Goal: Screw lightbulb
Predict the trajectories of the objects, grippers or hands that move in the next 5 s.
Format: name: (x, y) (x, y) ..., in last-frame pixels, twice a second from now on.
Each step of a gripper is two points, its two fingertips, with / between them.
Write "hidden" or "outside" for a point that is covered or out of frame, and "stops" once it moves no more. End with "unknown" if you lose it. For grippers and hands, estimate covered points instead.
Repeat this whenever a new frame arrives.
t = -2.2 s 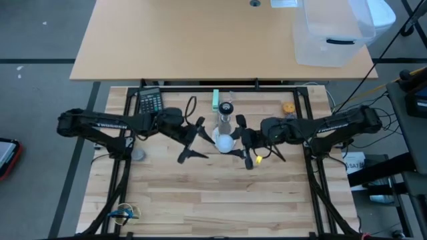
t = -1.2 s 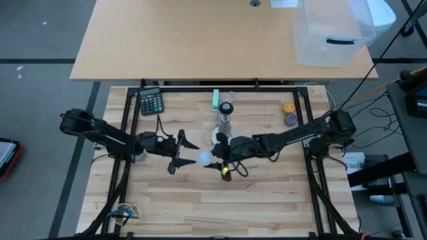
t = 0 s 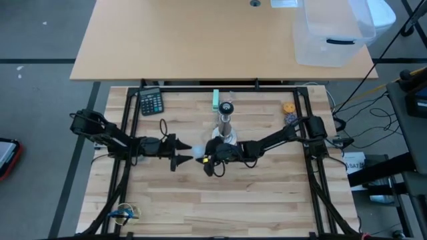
white lightbulb: (199, 153) (204, 149) (204, 150) (204, 152) (203, 154) (199, 158) (193, 161) (190, 165) (185, 177) (188, 189) (197, 196)
robot's left gripper: (192, 148)/(193, 158) (191, 144)/(193, 152) (190, 146)/(192, 154) (190, 149)/(192, 157) (190, 149)/(192, 157) (191, 148)/(192, 157) (186, 159)/(176, 170) (149, 189)/(134, 191) (136, 197)/(122, 195) (136, 197)/(122, 195) (159, 178)/(145, 186)
robot's right gripper: (197, 158)/(199, 153) (200, 154)/(204, 150) (202, 159)/(206, 158) (204, 160)/(210, 159) (204, 160)/(211, 158) (201, 162)/(207, 159) (201, 164)/(201, 155) (218, 185)/(208, 175) (222, 188)/(211, 178) (221, 188)/(211, 178) (229, 183)/(217, 171)

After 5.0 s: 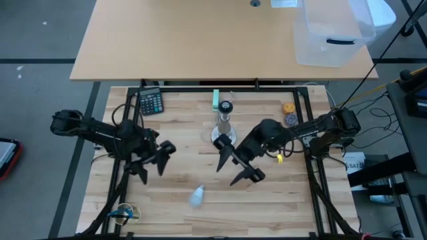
white lightbulb: (197, 196) (213, 197) (222, 192) (226, 183) (226, 177) (225, 172) (225, 171) (226, 179) (225, 187) (221, 193) (215, 196)
robot's left gripper: (159, 178)/(145, 186) (165, 170)/(150, 181) (171, 171)/(157, 182) (173, 171)/(159, 182) (175, 171)/(162, 182) (176, 170)/(163, 182) (192, 150)/(182, 164) (195, 128)/(191, 140) (184, 119)/(184, 122) (180, 119)/(180, 119) (178, 119)/(178, 119)
robot's right gripper: (229, 183)/(217, 171) (232, 184)/(219, 173) (251, 204)/(234, 199) (255, 207)/(238, 203) (260, 211)/(243, 208) (253, 210)/(236, 205) (206, 169)/(200, 155) (221, 146)/(219, 133) (246, 133)/(246, 120) (266, 130)/(267, 118) (275, 134)/(276, 123)

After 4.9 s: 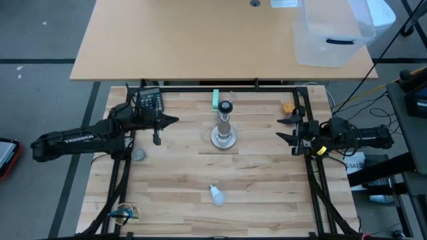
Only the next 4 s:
white lightbulb: (217, 195) (205, 197) (196, 196) (191, 193) (192, 194) (200, 197) (210, 198) (217, 196) (218, 195)
robot's left gripper: (179, 118)/(179, 118) (175, 122)/(175, 122) (174, 126)/(174, 126) (174, 127)/(174, 127) (174, 129)/(174, 129) stops
robot's right gripper: (274, 133)/(275, 122) (274, 138)/(274, 128) (273, 140)/(273, 129) (270, 142)/(271, 132) (267, 144)/(268, 134) stops

